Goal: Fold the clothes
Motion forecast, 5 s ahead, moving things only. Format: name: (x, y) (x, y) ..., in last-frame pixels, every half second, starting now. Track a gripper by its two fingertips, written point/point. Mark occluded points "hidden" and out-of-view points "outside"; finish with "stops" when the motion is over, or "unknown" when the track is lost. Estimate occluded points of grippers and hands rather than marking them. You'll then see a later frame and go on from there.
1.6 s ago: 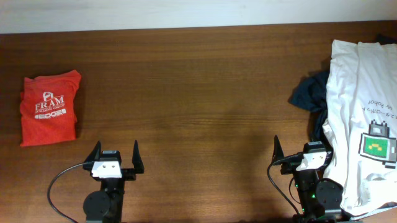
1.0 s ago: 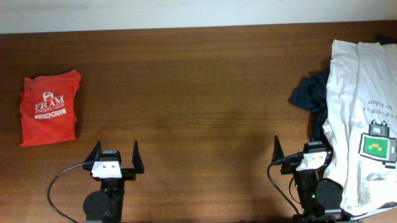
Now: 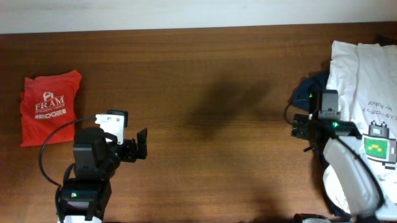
white T-shirt with robot print: (366, 127) (366, 127) (366, 127) (352, 110) (267, 119) (259, 124) (212, 109) (165, 94) (165, 94) (158, 104) (158, 105)
robot's left gripper: (112, 127)/(145, 130) (112, 127)/(145, 131) (112, 127)/(145, 131) (112, 127)/(145, 130) (113, 127)/(146, 130) (165, 144)/(181, 147) (78, 67)/(91, 64) (136, 153)/(152, 141) (146, 148)/(151, 144) (85, 157)/(89, 153) (100, 169)/(112, 159)
robot's right gripper: (303, 126)/(330, 131) (328, 144)/(341, 149) (330, 148)/(335, 150) (310, 109)/(310, 109) (186, 123)/(191, 117) (247, 113)/(274, 110) (258, 116)/(288, 112) (259, 116)/(289, 112) (259, 116)/(289, 113) (258, 117)/(288, 115) (258, 118)/(288, 116)

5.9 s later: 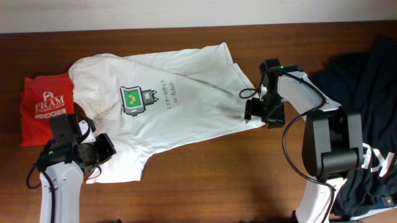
white T-shirt with robot print: (158, 105) (164, 101) (176, 97) (180, 21) (196, 73) (201, 99) (198, 97) stops
robot's left gripper: (110, 151)/(110, 151) (107, 143)/(107, 143) (29, 51)/(29, 51) outside (130, 120)/(130, 120) (107, 158)/(107, 158) (115, 105)/(115, 105) (127, 109)/(140, 104) (152, 133)/(163, 135) (154, 135)/(157, 135) (139, 91)/(164, 95)
robot's right gripper: (247, 122)/(268, 127) (267, 119)/(267, 119) (334, 53)/(335, 53) outside (298, 118)/(298, 118) (297, 158)/(297, 158) (289, 100)/(289, 100) (278, 109)/(295, 112) (277, 124)/(293, 128) stops

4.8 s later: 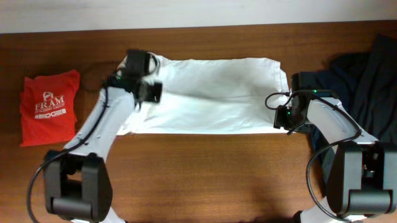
white T-shirt with robot print: (196, 95) (196, 95) (189, 102) (183, 105) (188, 118) (192, 128) (192, 128) (192, 128) (193, 129) (194, 129) (194, 133)
robot's left gripper: (152, 93)/(153, 94) (94, 120)/(118, 113) (104, 143)/(104, 143) (94, 148)/(94, 148) (96, 170)/(96, 170) (105, 87)/(124, 83) (111, 73)/(129, 70) (118, 83)/(131, 81) (125, 92)/(125, 92) (127, 104)/(127, 104) (121, 108)/(121, 108)
robot's right gripper: (277, 124)/(292, 128) (277, 125)/(293, 128) (277, 128)/(293, 131) (274, 124)/(287, 127) (293, 157)/(293, 157) (286, 115)/(305, 119) (285, 115)/(304, 119) (285, 115)/(304, 119) (278, 100)/(296, 103) (271, 81)/(272, 81) (290, 96)/(290, 96)

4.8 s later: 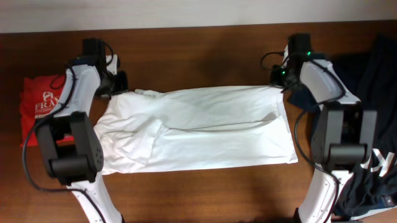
white T-shirt with robot print: (194, 129) (193, 140) (193, 146) stops
robot's left gripper: (123, 90)/(123, 90) (117, 128)/(117, 128) (114, 157)/(115, 157) (126, 140)/(140, 135) (160, 148)/(160, 148) (159, 143)/(170, 143) (117, 148)/(132, 143) (124, 137)/(124, 137) (124, 114)/(125, 114) (152, 150)/(162, 151) (152, 147)/(166, 148)
robot's right gripper: (278, 82)/(278, 82) (293, 114)/(293, 114) (294, 135)/(298, 135) (301, 137)/(315, 139) (291, 135)/(310, 139) stops

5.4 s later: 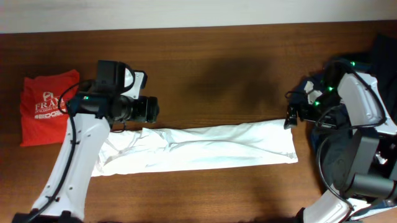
white T-shirt with robot print: (193, 149) (193, 149) (193, 149) (195, 146) (181, 148) (175, 149) (174, 149) (174, 149) (174, 149) (173, 148) (170, 148)
robot's left gripper: (132, 108)/(159, 110) (93, 124)/(119, 113) (93, 126)/(120, 114) (93, 127)/(120, 115) (93, 128)/(121, 116) (93, 128)/(121, 116) (93, 129)/(121, 117) (93, 130)/(121, 117) (111, 158)/(138, 154) (108, 156)/(134, 152) (96, 157)/(122, 150)
robot's right gripper: (285, 128)/(312, 133) (268, 143)/(287, 145) (277, 144)/(290, 146) (287, 143)/(287, 143) (227, 134)/(227, 134) (205, 142)/(205, 142) (224, 143)/(237, 140) (239, 167)/(247, 166) (252, 137)/(272, 138) (255, 137)/(276, 137) (256, 139)/(278, 139)

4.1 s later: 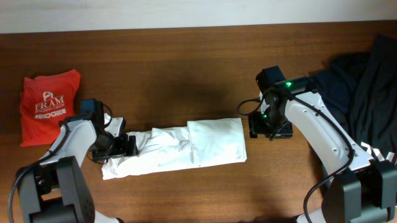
white T-shirt with robot print: (174, 149) (172, 148) (170, 148) (170, 147) (173, 146) (175, 144) (178, 145) (190, 145) (201, 133) (197, 138) (194, 144)
robot's left gripper: (113, 157)/(137, 153) (108, 154)/(134, 150) (99, 158)/(124, 151) (107, 141)/(108, 141) (146, 118)/(146, 118) (185, 133)/(197, 135) (146, 117)/(164, 114) (135, 143)/(154, 141) (161, 127)/(174, 125) (169, 146)/(178, 146) (158, 114)/(182, 115)
robot's right gripper: (252, 136)/(273, 137) (255, 138)/(277, 138) (256, 139)/(278, 139) (256, 139)/(278, 139) (269, 134)/(293, 135) (268, 134)/(294, 135) (192, 152)/(204, 147) (214, 132)/(228, 128) (197, 147)/(199, 146) (212, 158)/(215, 157) (247, 137)/(253, 137)

